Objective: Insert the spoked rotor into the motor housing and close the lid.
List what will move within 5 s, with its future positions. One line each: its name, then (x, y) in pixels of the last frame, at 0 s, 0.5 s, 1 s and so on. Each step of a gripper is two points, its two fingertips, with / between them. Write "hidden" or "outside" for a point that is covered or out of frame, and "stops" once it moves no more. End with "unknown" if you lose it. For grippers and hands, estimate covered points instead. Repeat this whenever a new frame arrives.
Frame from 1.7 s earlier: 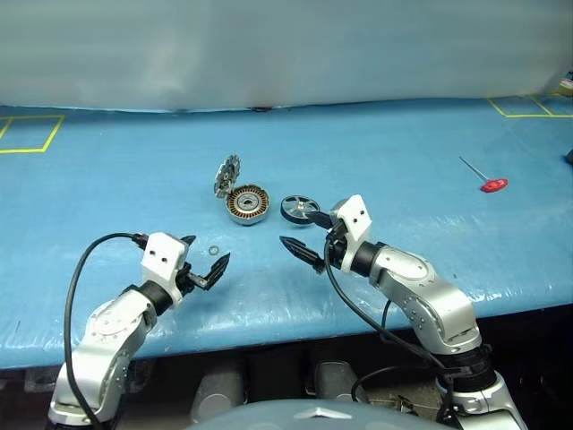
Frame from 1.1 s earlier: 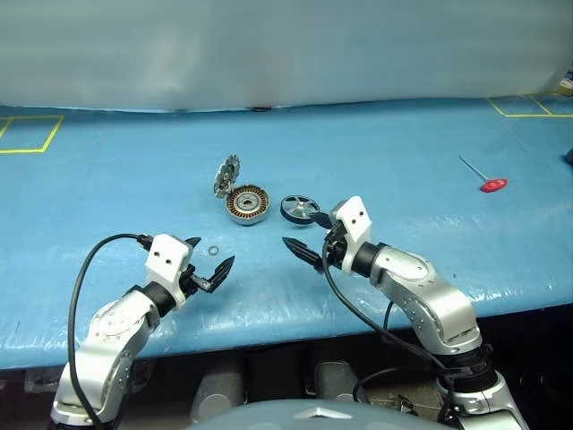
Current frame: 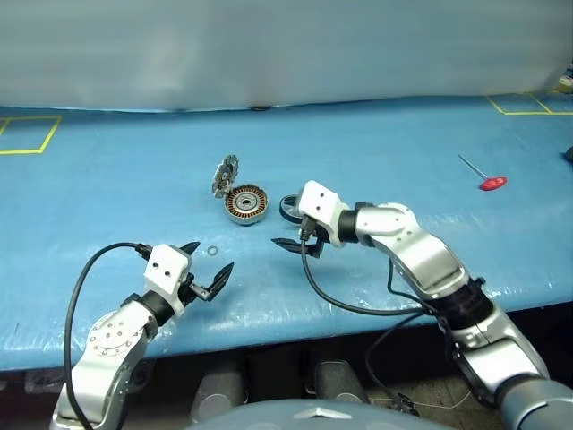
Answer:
motor housing with lid: (241, 194) (239, 194) (237, 194) (234, 195) (234, 195) (234, 195) (234, 196) (234, 197) (234, 204) (240, 223) (243, 235)
left gripper: (201, 242)/(234, 262) (196, 249)/(231, 267) (192, 255)/(227, 272) (194, 260)/(230, 277) (197, 263)/(233, 279) (199, 265)/(235, 280) (199, 265)/(235, 280) (198, 262)/(235, 277) (201, 258)/(238, 274) (203, 258)/(239, 274) (206, 259)/(241, 276)
right gripper: (292, 211)/(271, 239) (281, 204)/(267, 236) (269, 196)/(263, 233) (251, 182)/(245, 221) (248, 184)/(242, 224) (247, 187)/(242, 227) (246, 189)/(241, 228) (244, 191)/(240, 223) (244, 199)/(241, 231) (247, 219)/(244, 252) (249, 232)/(247, 265)

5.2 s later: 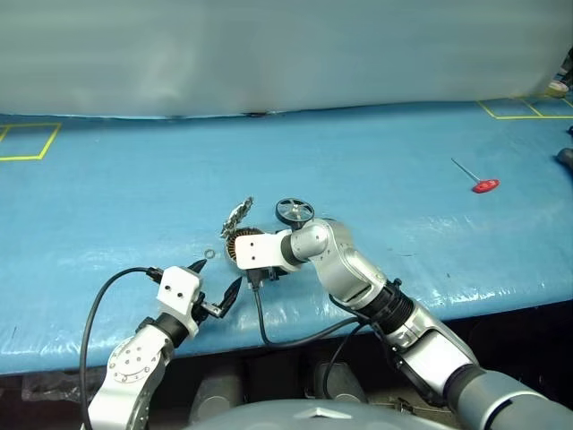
left gripper: (207, 259)/(242, 276) (209, 260)/(244, 277) (210, 259)/(244, 277) (209, 255)/(243, 274) (213, 260)/(247, 279) (209, 261)/(243, 281) (188, 256)/(223, 276) (181, 248)/(212, 269) (190, 236)/(216, 258) (200, 234)/(221, 258) (201, 244)/(217, 262)
right gripper: (250, 234)/(247, 268) (247, 236)/(245, 270) (251, 238)/(244, 284) (253, 234)/(240, 287) (263, 226)/(245, 272) (295, 194)/(271, 224) (307, 212)/(286, 241) (306, 236)/(290, 259) stops

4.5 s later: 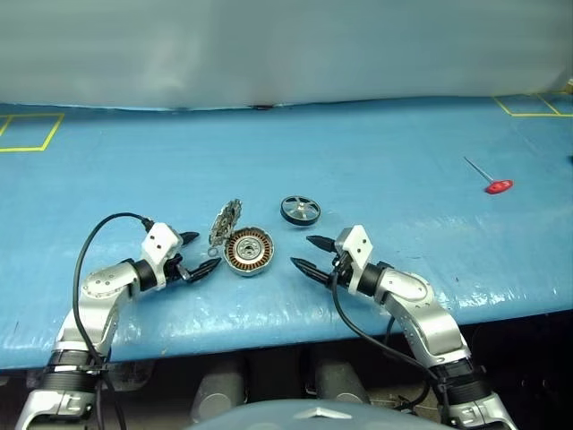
small metal washer: (212, 253) (209, 257) (206, 262) (202, 274) (222, 272) (242, 267) (250, 247) stops
left gripper: (200, 234)/(221, 258) (201, 244)/(217, 262) (202, 254)/(212, 266) (201, 270)/(207, 278) (219, 268)/(227, 276) (237, 262)/(248, 270) (244, 244)/(256, 250) (246, 238)/(258, 244) stops
right gripper: (305, 237)/(290, 258) (305, 237)/(289, 257) (304, 236)/(288, 257) (301, 235)/(286, 255) (292, 241)/(278, 264) (286, 245)/(273, 271) stops

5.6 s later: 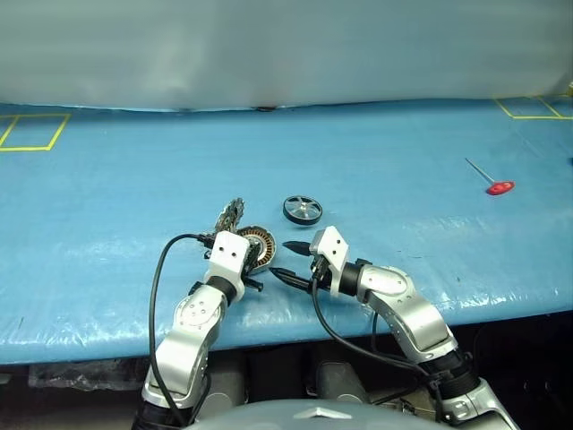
left gripper: (247, 240)/(259, 245) (247, 240)/(260, 245) (243, 239)/(266, 245) (241, 233)/(272, 241) (261, 237)/(267, 239) (247, 254)/(250, 256) (239, 259)/(242, 261) (231, 263)/(234, 265) (237, 265)/(241, 268) (242, 267)/(244, 270) (245, 269)/(249, 271)
right gripper: (282, 244)/(269, 269) (283, 243)/(269, 268) (283, 244)/(269, 268) (283, 244)/(269, 268) (283, 245)/(269, 269) (293, 248)/(286, 261) (274, 248)/(271, 253) (248, 244)/(246, 247) (243, 250)/(241, 254) (242, 248)/(240, 251) (250, 236)/(248, 238)

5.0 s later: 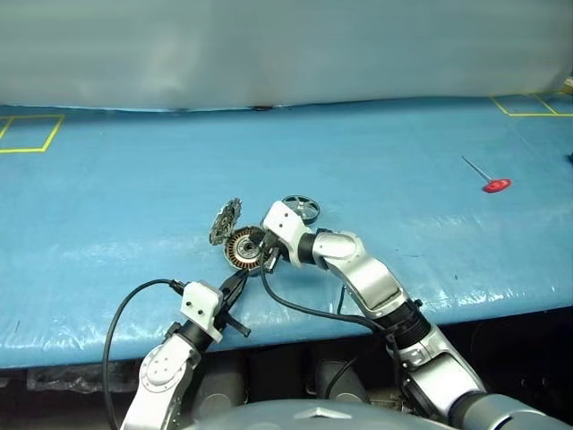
right gripper: (250, 236)/(248, 238) (250, 238)/(248, 241) (242, 245)/(240, 247) (246, 241)/(245, 245) (250, 244)/(249, 247) (269, 217)/(268, 221) (266, 210)/(265, 214) (267, 210)/(265, 214) (290, 201)/(288, 205) (292, 202)/(290, 206) (297, 198)/(296, 202)

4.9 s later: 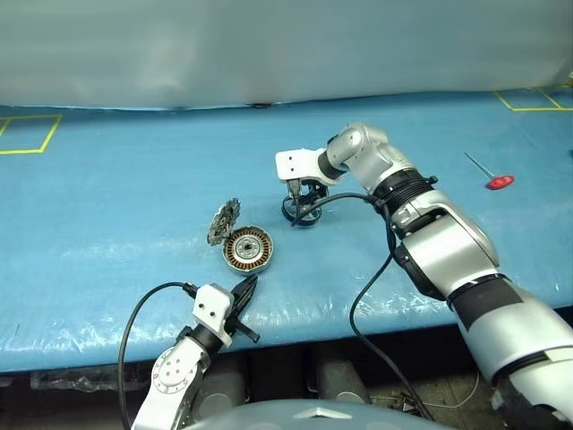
left gripper: (254, 274)/(258, 276) (256, 271)/(260, 272) (259, 270)/(262, 272) (260, 273)/(264, 275) (262, 276)/(266, 278) (266, 277)/(269, 279) stops
right gripper: (295, 201)/(294, 205) (305, 187)/(304, 191) (307, 196)/(306, 204) (301, 201)/(300, 209) (296, 205)/(295, 212) (296, 205)/(295, 212) (296, 205)/(296, 212) (297, 207)/(297, 214) (298, 209)/(298, 216) (298, 208)/(298, 214) (292, 203)/(292, 208)

